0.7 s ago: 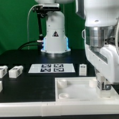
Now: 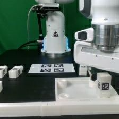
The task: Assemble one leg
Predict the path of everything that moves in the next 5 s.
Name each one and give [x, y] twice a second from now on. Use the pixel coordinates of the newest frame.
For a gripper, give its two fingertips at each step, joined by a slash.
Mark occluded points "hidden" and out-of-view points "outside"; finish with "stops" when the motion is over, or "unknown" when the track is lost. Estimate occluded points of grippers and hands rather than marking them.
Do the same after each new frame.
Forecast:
white table leg with marker tags: [104, 86] [104, 86] [104, 86] [104, 86] [105, 86] [104, 86] [104, 86] [104, 86] [103, 86] [99, 86] [95, 86]
white square tabletop: [83, 91] [83, 91] [83, 91] [83, 91] [83, 91] [83, 91] [83, 91] [83, 91] [82, 91] [79, 90] [76, 89]
gripper: [96, 81]/[118, 87] [92, 84]/[116, 85] [97, 84]/[110, 85] [98, 83]/[108, 86] [101, 82]/[106, 86] [100, 81]/[107, 88] [95, 81]/[115, 88] [93, 83]/[117, 86] [92, 85]/[112, 85] [97, 85]/[107, 85] [89, 83]/[98, 86]

